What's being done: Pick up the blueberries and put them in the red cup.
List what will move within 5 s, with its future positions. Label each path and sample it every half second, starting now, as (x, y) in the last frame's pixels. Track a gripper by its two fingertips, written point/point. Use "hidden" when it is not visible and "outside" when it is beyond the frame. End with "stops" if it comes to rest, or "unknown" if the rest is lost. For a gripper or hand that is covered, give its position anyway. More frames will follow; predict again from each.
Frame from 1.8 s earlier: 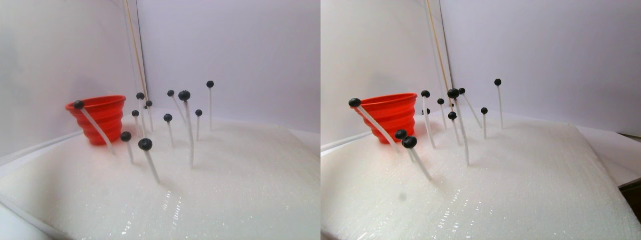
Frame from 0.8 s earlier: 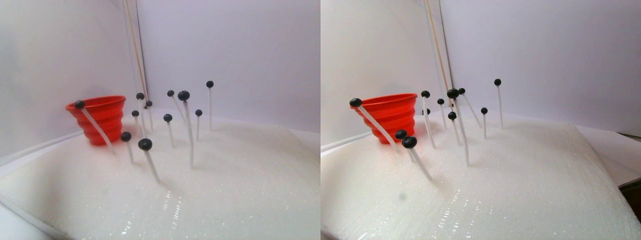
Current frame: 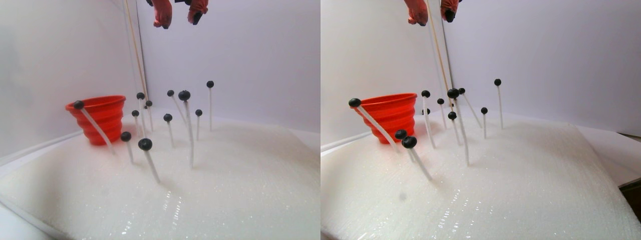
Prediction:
black gripper with red fingertips: (163, 27)/(193, 23) (164, 47)/(193, 44) (167, 58)/(195, 55) (169, 70)/(198, 67) (165, 78)/(195, 75) (164, 87)/(193, 84) (169, 96)/(198, 93) (169, 101)/(197, 97) stops

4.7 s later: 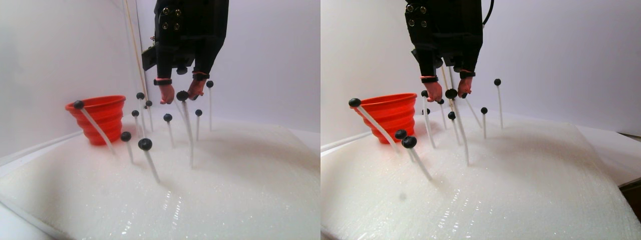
blueberry: (182, 96) (184, 95) (183, 94) (177, 89) (165, 85) (152, 75) (139, 71) (128, 66) (117, 64) (105, 63) (98, 67)
black gripper with red fingertips: (169, 102)/(193, 98) (172, 101)/(193, 97) (173, 100)/(192, 96) (167, 95)/(185, 92) (155, 91)/(174, 88) (143, 81)/(161, 78) (130, 77)/(148, 74) (119, 71)/(136, 69) (109, 68)/(125, 67) (97, 66)/(113, 66) (90, 71)/(106, 71)

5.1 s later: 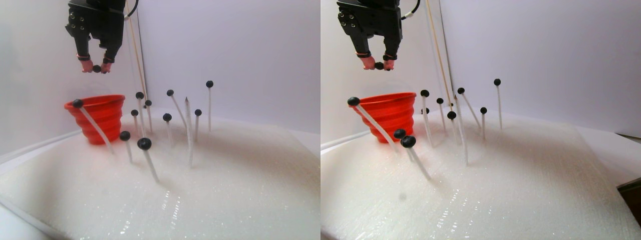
black gripper with red fingertips: (89, 72)/(104, 72) (82, 74)/(103, 75) (88, 71)/(109, 72) (95, 69)/(115, 70) (104, 67)/(123, 67) (114, 68)/(133, 67) (124, 70)/(143, 69) (126, 81)/(146, 79) (127, 89)/(148, 87) (129, 94)/(150, 92) (130, 97)/(150, 95)

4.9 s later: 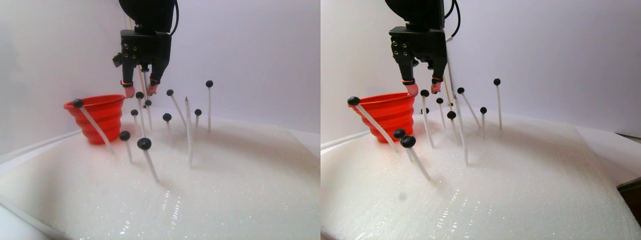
blueberry: (139, 96) (139, 96) (139, 96) (138, 95) (134, 91) (127, 88) (116, 88) (107, 79) (101, 78) hidden hidden
black gripper with red fingertips: (130, 97)/(150, 95) (127, 99)/(148, 97) (130, 100)/(148, 98) (130, 101)/(146, 99) (126, 96)/(142, 94) (119, 93)/(135, 91) (108, 93)/(124, 92) (100, 83)/(115, 82) (92, 73)/(109, 73) (88, 73)/(109, 73) (87, 74)/(109, 74)

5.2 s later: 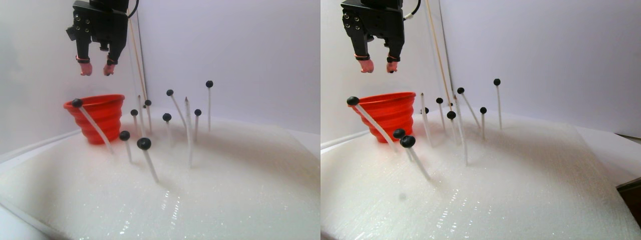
black gripper with red fingertips: (86, 74)/(108, 74) (80, 70)/(104, 70) (73, 66)/(99, 66) (67, 64)/(95, 64) (65, 71)/(93, 70) (63, 79)/(90, 78) (63, 92)/(90, 90) (62, 102)/(89, 100) (63, 107)/(88, 103) stops

